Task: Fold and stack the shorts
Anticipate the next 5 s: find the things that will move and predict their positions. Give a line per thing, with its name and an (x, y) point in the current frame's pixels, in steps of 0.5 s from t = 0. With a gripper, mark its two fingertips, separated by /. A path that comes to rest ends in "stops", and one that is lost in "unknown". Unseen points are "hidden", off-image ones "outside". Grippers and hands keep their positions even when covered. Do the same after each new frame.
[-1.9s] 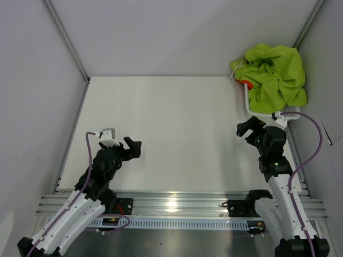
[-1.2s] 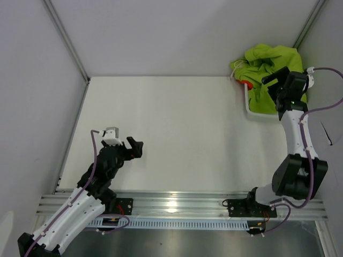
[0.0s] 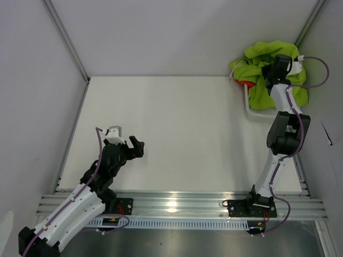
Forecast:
lime green shorts: (272, 75) (245, 61) (184, 127) (191, 135) (191, 135) (192, 135) (199, 135) (200, 135) (201, 134) (203, 133) (202, 130)
robot's left gripper: (126, 144)/(143, 143) (126, 144)/(143, 142) (122, 143)/(139, 141) (122, 144)/(139, 141) (126, 143)/(143, 138) (131, 136)/(147, 129) (146, 131)/(161, 126) (155, 132)/(169, 129) (154, 138)/(168, 137) (158, 136)/(171, 137) (165, 131)/(168, 131)
robot's right gripper: (265, 68)/(265, 68) (240, 22)/(240, 22) (186, 76)/(186, 76) (199, 105)/(214, 110) (172, 140)/(188, 136) (178, 160)/(190, 156) (207, 162)/(207, 162) (207, 162)/(216, 161) (208, 165)/(221, 163) (216, 161)/(219, 161) (216, 156)/(216, 156)

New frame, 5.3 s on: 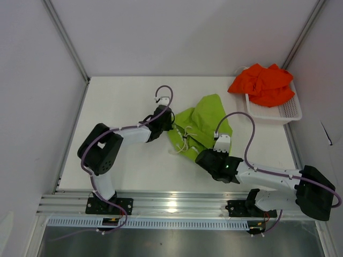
lime green shorts: (202, 128) (194, 119) (182, 105) (171, 96) (162, 101) (162, 96) (168, 54) (169, 113) (155, 128) (151, 129) (151, 129)
robot's left gripper: (169, 122)/(169, 122) (160, 111)/(160, 111) (152, 103)/(152, 103) (129, 55)/(129, 55) (94, 57)/(94, 57) (122, 34)/(122, 34) (123, 36)/(123, 36) (125, 120)/(125, 120) (98, 130)/(101, 125) (92, 137)/(103, 122) (115, 138)/(130, 128)
robot's right gripper: (217, 156)/(217, 156) (217, 154)/(225, 156) (217, 142)/(217, 142) (217, 79)/(217, 79) (228, 74)/(228, 74) (220, 40)/(220, 40) (224, 34)/(224, 34) (199, 140)/(199, 140) (180, 162)/(191, 153) (206, 119)/(214, 123) (210, 120)/(217, 125)

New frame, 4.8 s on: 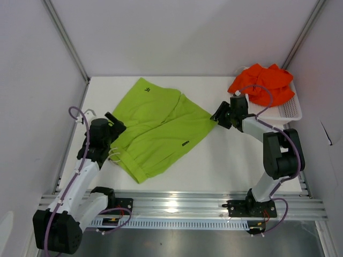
lime green shorts: (151, 129) (151, 129) (156, 128) (161, 126) (163, 125) (163, 125) (163, 125) (164, 126) (166, 127) (171, 130) (182, 129)
robot's left gripper: (108, 135)/(121, 123) (129, 144)/(146, 138) (147, 156)/(165, 161) (155, 159)/(169, 166) (156, 167)/(168, 175) (154, 164)/(169, 173) (155, 167)/(168, 174) (160, 171)/(163, 172) (168, 172)/(168, 172) (179, 177)/(179, 177) (176, 153)/(176, 153)
robot's right gripper: (211, 118)/(218, 123) (212, 120)/(213, 121) (219, 118)/(219, 118) (224, 117)/(224, 117) (226, 115)/(226, 115) (226, 116)/(226, 116) (225, 117)/(225, 117) (225, 117)/(225, 117) (228, 110)/(228, 110) (230, 106)/(230, 106) (247, 82)/(247, 82)

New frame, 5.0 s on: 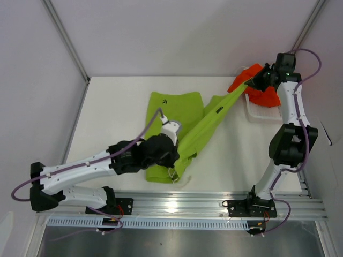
lime green shorts: (181, 130) (195, 103) (197, 100) (189, 78) (180, 55) (181, 76) (204, 119) (204, 122) (199, 119) (194, 114) (190, 109)
robot's left gripper: (178, 156)/(178, 156) (149, 109)/(149, 109) (120, 94)/(120, 94) (132, 61)/(132, 61) (124, 34)/(124, 34) (135, 66)/(135, 66) (167, 155)/(167, 155) (170, 162)/(170, 162) (158, 145)/(158, 145) (152, 137)/(152, 137) (147, 126)/(147, 126)
robot's right gripper: (246, 84)/(246, 84) (265, 65)/(265, 65) (284, 61)/(284, 61) (284, 45)/(284, 45) (248, 6)/(248, 6) (244, 43)/(244, 43) (258, 88)/(258, 88) (250, 94)/(250, 94) (234, 78)/(234, 78) (225, 69)/(225, 69) (215, 60)/(215, 60)

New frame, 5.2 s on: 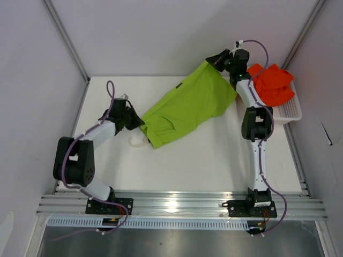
lime green shorts: (188, 107) (185, 110) (183, 112) (181, 114) (180, 118) (178, 122) (179, 123) (180, 122) stops
robot's left gripper: (143, 123)/(143, 123) (135, 124)/(146, 117) (132, 116)/(145, 110) (140, 119)/(151, 114) (146, 122)/(147, 122) (141, 139)/(142, 139) (134, 140)/(146, 133) (126, 139)/(135, 128) (126, 139)/(134, 128) (126, 138)/(134, 128) (130, 141)/(138, 131)
robot's right gripper: (207, 59)/(207, 59) (206, 64)/(212, 72) (196, 74)/(203, 77) (163, 104)/(165, 105) (167, 122)/(168, 122) (168, 137)/(172, 137) (149, 149)/(160, 139) (144, 154)/(154, 141) (146, 155)/(155, 144) (150, 148)/(157, 142) (147, 149)/(156, 142)

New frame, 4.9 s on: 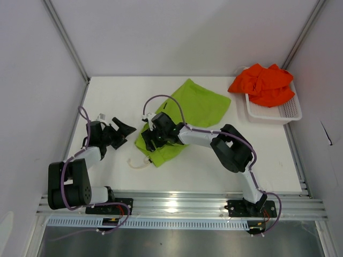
lime green shorts: (182, 121) (182, 121) (182, 121) (183, 119) (183, 118) (183, 118) (181, 116) (183, 115) (189, 115) (194, 118) (193, 118)
robot's left gripper: (127, 139)/(135, 129) (131, 143)/(140, 135) (130, 142)/(138, 136) (132, 141)/(142, 135) (135, 139)/(145, 132) (141, 138)/(150, 132) (144, 142)/(150, 138) (147, 137)/(149, 135) (149, 130)/(151, 128) (149, 133)/(152, 132) (149, 134)/(151, 133)
robot's right gripper: (147, 149)/(157, 142) (147, 143)/(153, 139) (151, 145)/(151, 145) (154, 143)/(154, 143) (153, 143)/(153, 143) (154, 142)/(154, 142) (154, 143)/(154, 143) (155, 140)/(160, 140) (154, 151)/(165, 142) (149, 157)/(160, 142) (154, 156)/(159, 148)

